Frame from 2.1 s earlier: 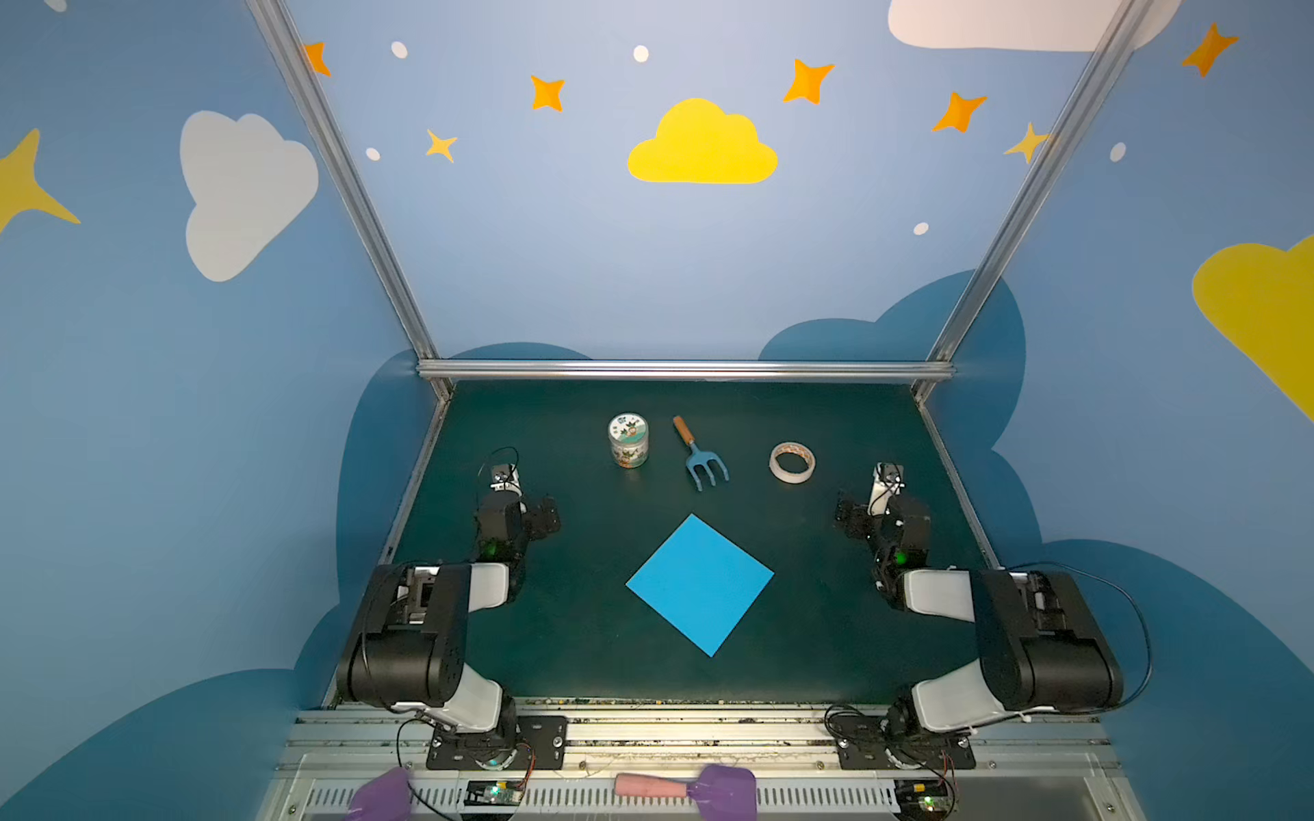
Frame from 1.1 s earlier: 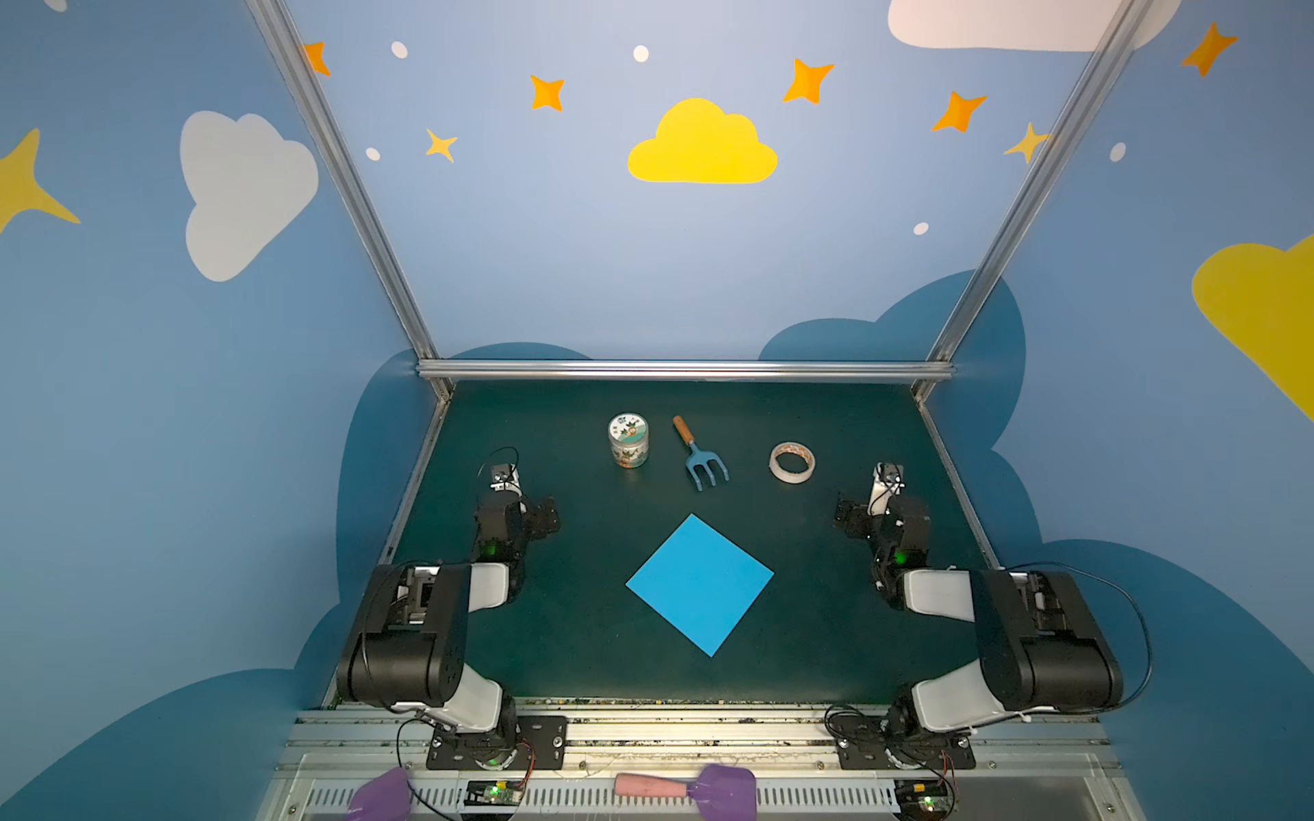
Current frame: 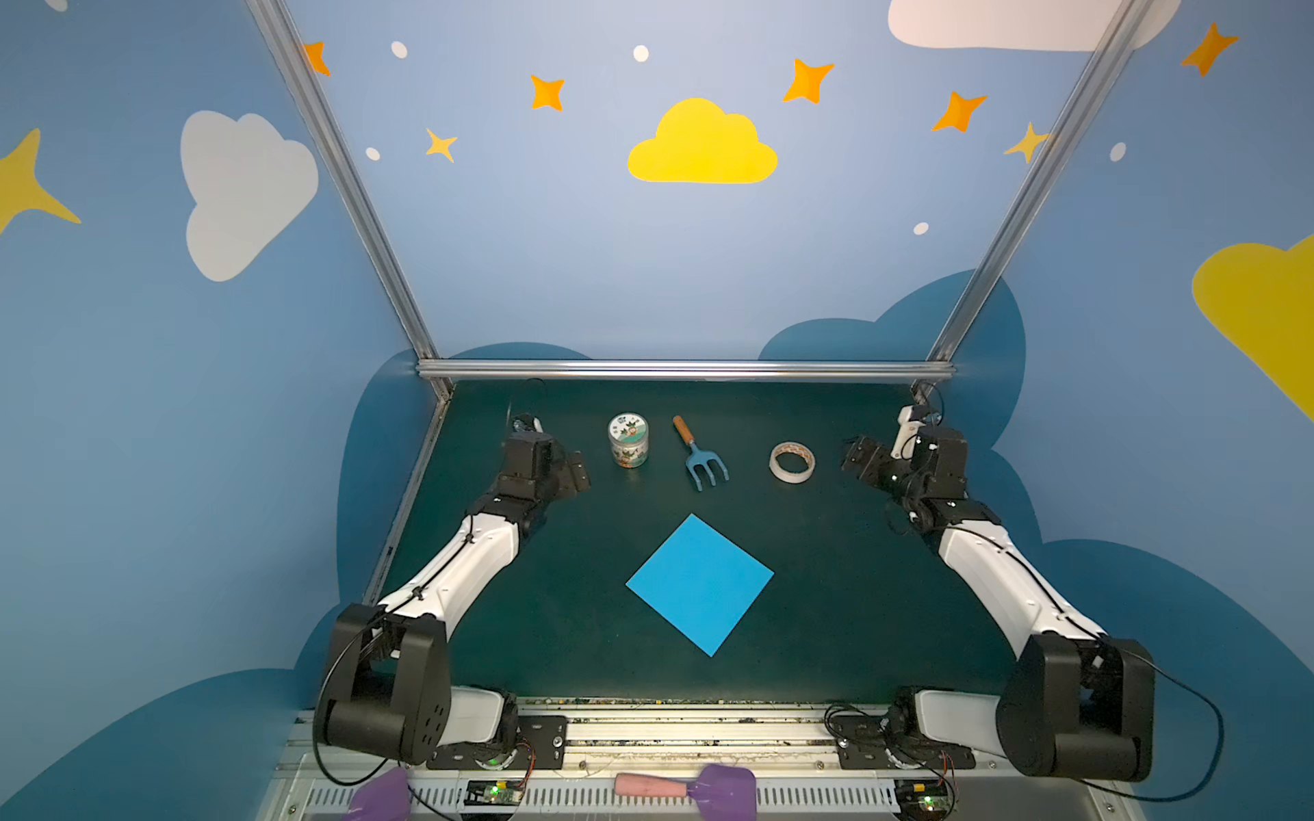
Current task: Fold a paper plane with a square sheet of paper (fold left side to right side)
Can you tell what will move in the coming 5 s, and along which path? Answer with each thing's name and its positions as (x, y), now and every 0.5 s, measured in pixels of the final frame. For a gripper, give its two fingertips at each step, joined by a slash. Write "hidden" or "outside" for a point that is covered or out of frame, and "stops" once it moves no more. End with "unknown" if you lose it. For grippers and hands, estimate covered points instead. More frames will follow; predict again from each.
left gripper: (579, 454)/(587, 484) (653, 527)/(665, 558) (678, 532)/(689, 559) (684, 515)/(696, 539) (680, 494)/(687, 520) (687, 505)/(690, 534) (691, 519)/(691, 551) (694, 534)/(692, 569) (690, 540)/(684, 573) stops
right gripper: (854, 437)/(844, 466) (743, 491)/(727, 513) (730, 513)/(712, 535) (736, 528)/(719, 550) (760, 540)/(743, 562) (776, 543)/(768, 565) (754, 551)/(763, 573) (733, 558)/(758, 581) (749, 577)/(776, 597) (733, 556)/(758, 579) (747, 552)/(771, 573)

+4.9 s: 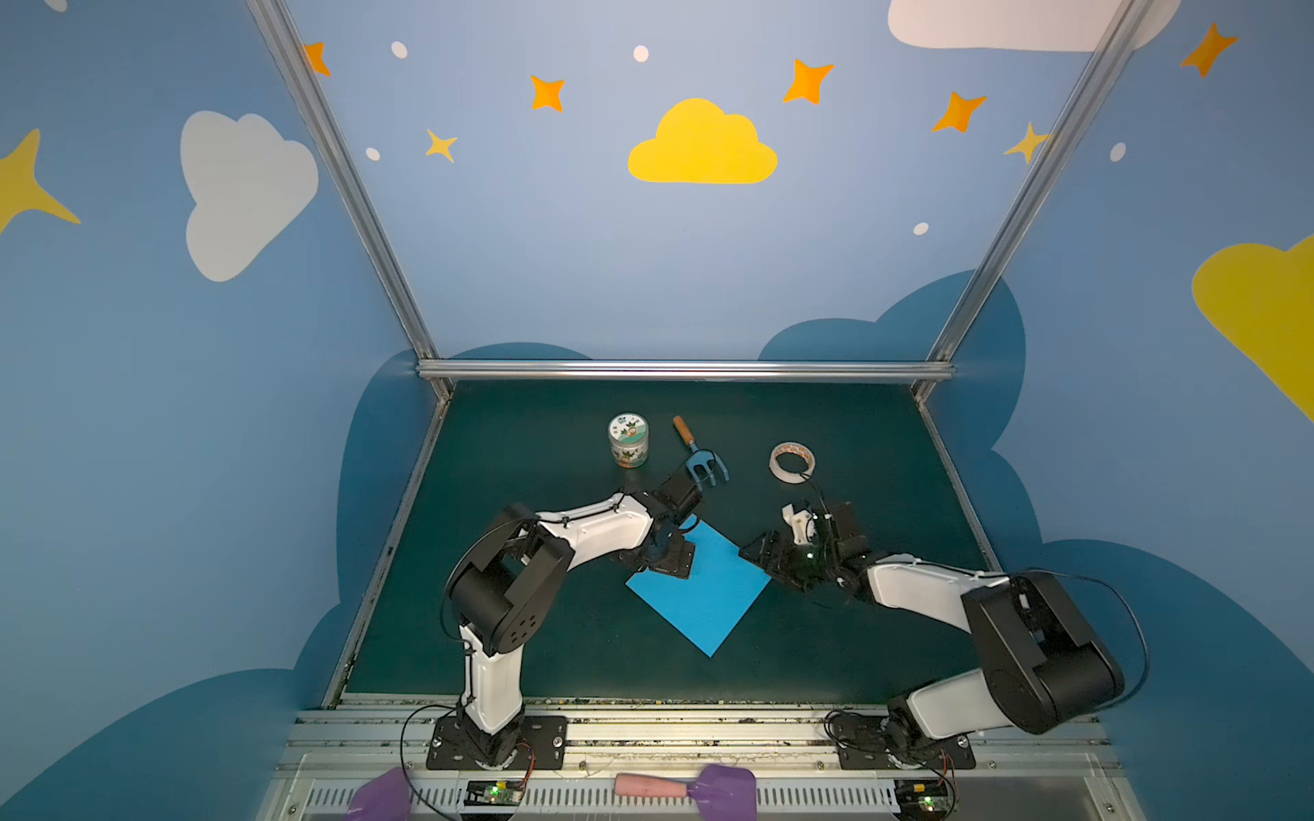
blue square paper: (700, 583) (699, 582) (697, 581) (697, 582) (697, 583) (706, 561) (733, 507) (741, 480) (742, 473) (750, 486) (752, 501)
left gripper: (694, 546)/(686, 577) (694, 546)/(686, 577) (696, 546)/(687, 577) (696, 546)/(688, 577) (696, 546)/(688, 577) (689, 533)/(681, 562) (673, 500)/(663, 525) (673, 474)/(665, 491) (686, 459)/(682, 467) (709, 475)/(707, 481) (699, 484)/(697, 488)
right gripper: (739, 552)/(766, 573) (753, 556)/(774, 577) (725, 566)/(752, 584) (719, 580)/(746, 597) (724, 584)/(746, 599) (730, 551)/(745, 563) (743, 483)/(750, 492) (745, 439)/(750, 447) (747, 415)/(751, 421) (767, 419)/(772, 426) (793, 454)/(797, 464)

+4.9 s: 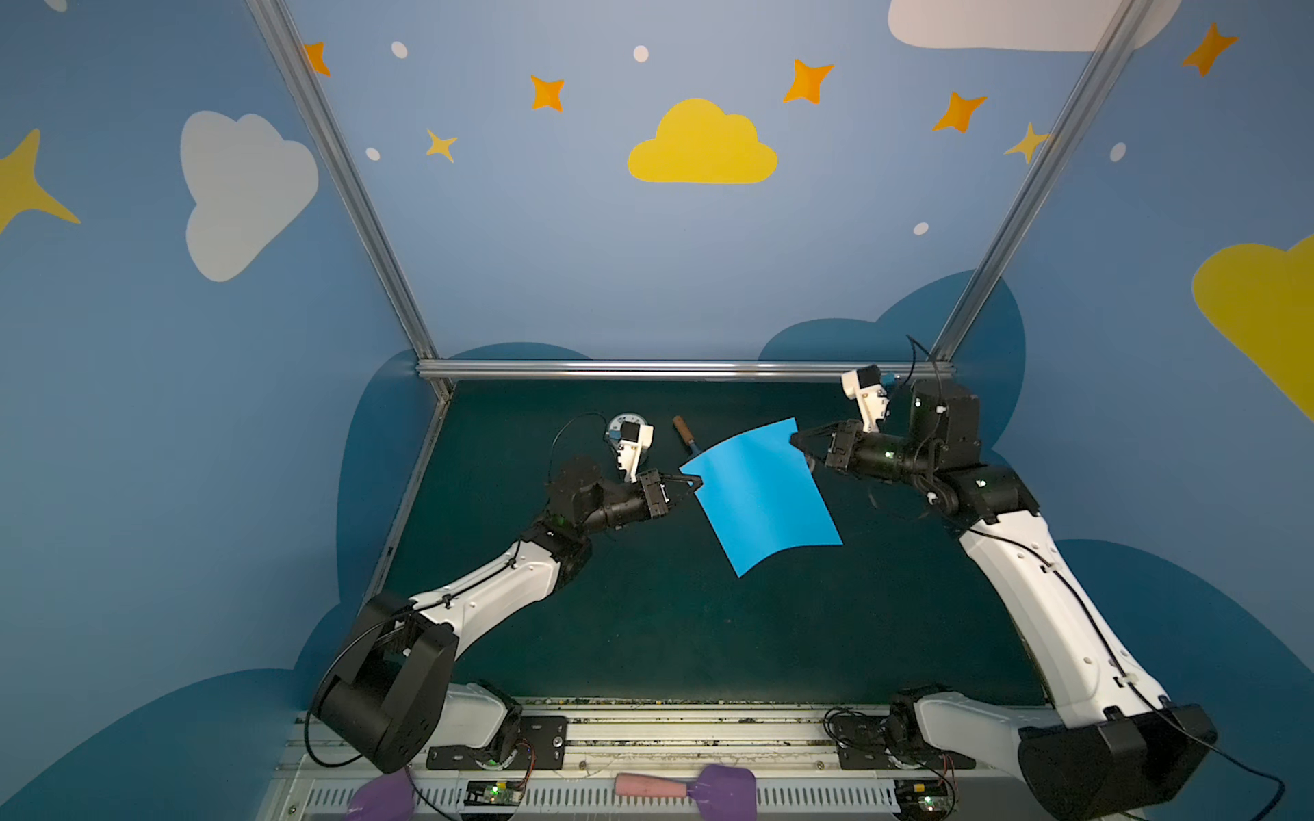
blue square paper: (760, 495) (721, 525) (702, 573) (693, 573) (690, 573) (700, 573) stops
left gripper: (702, 480)/(700, 484) (688, 499)/(686, 505) (661, 534)/(659, 540) (654, 531)/(650, 537) (651, 530)/(647, 536) (690, 530)/(686, 534) (714, 532)/(710, 536) stops
right gripper: (791, 437)/(795, 445) (801, 519)/(805, 540) (774, 566)/(792, 581) (739, 549)/(750, 556) (727, 550)/(733, 554) stops

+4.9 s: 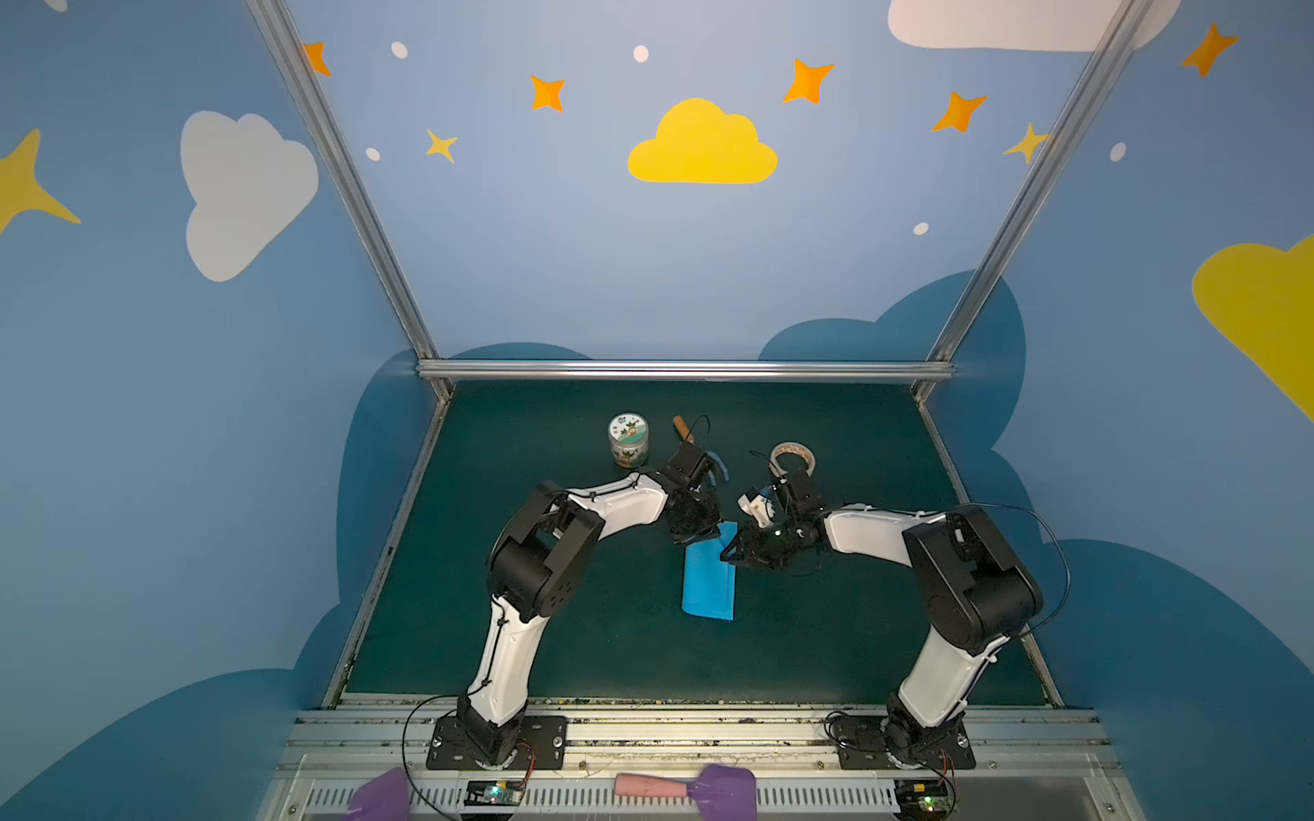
left gripper: (721, 532)/(717, 536) (724, 532)/(720, 536) (726, 532)/(722, 536) (713, 536)/(709, 541) (701, 545)/(696, 549) (695, 556)/(691, 560) (696, 562)/(691, 567) stops

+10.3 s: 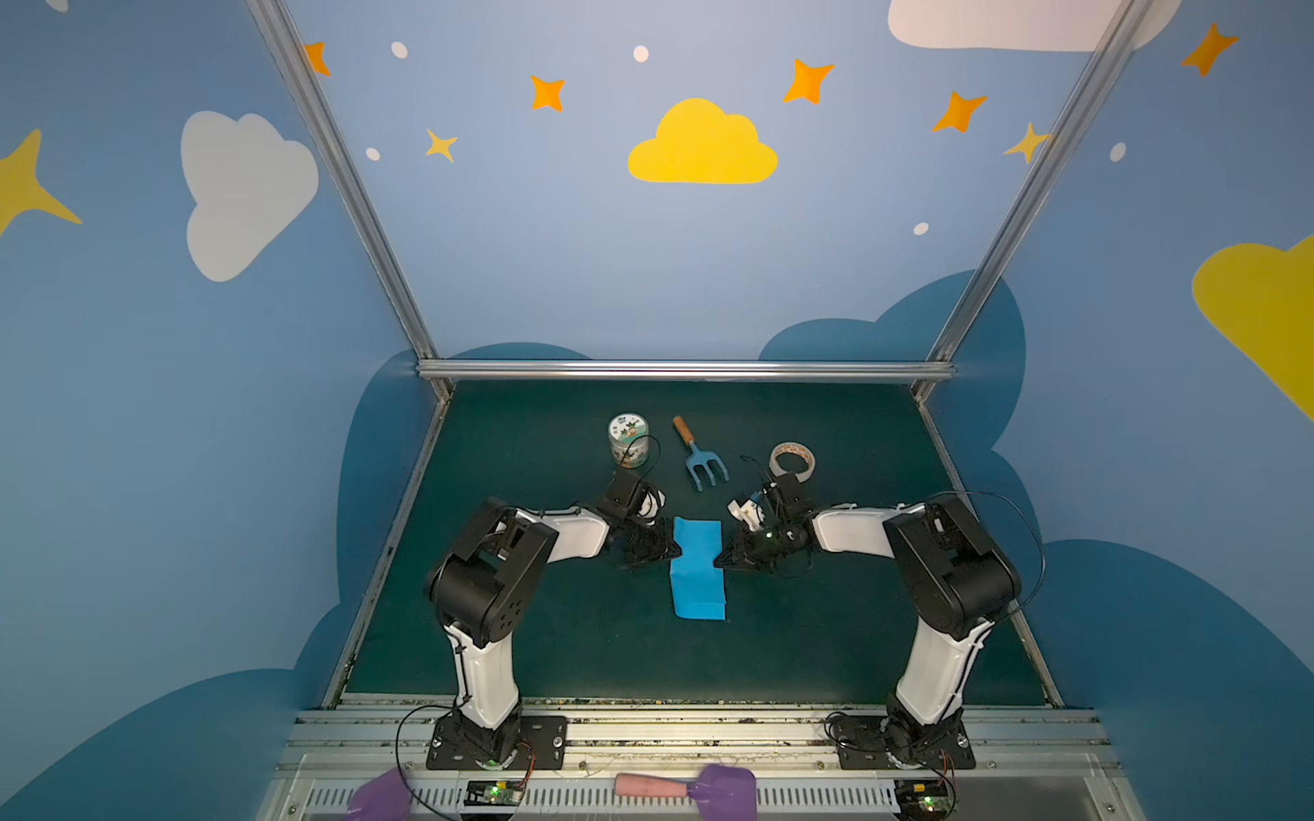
left gripper: (682, 550)/(677, 556) (684, 521)/(680, 527) (681, 529)/(676, 535) (680, 546)/(676, 553) (688, 575)/(684, 581) (676, 596)/(671, 603) (660, 609)/(656, 617) (680, 554)/(676, 560) (686, 537)/(681, 543) (681, 544)/(677, 551) (680, 546)/(676, 552)

